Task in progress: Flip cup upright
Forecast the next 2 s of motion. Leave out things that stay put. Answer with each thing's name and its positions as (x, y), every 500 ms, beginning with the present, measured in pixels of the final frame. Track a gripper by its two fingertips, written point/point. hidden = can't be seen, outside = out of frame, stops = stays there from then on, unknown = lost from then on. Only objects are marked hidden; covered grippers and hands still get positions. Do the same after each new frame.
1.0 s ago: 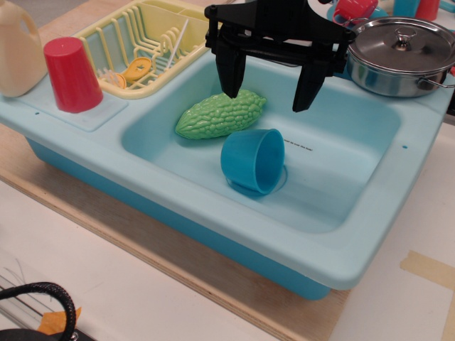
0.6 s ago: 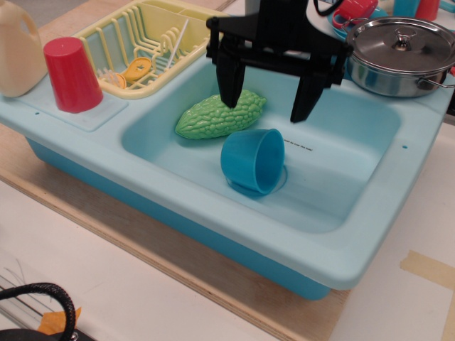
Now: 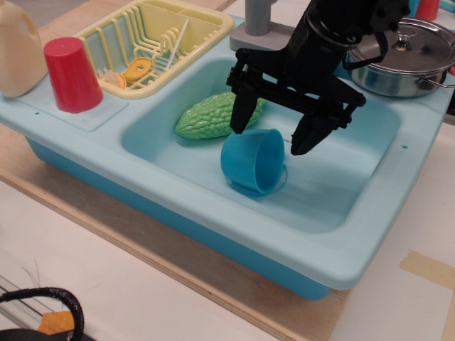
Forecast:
blue plastic cup: (253, 161) (253, 161) (250, 160) (269, 160) (299, 142)
black robot gripper: (237, 134)/(296, 153) (232, 139)/(289, 158) (213, 152)/(265, 166) (230, 163)/(262, 159) (259, 154)/(284, 145)

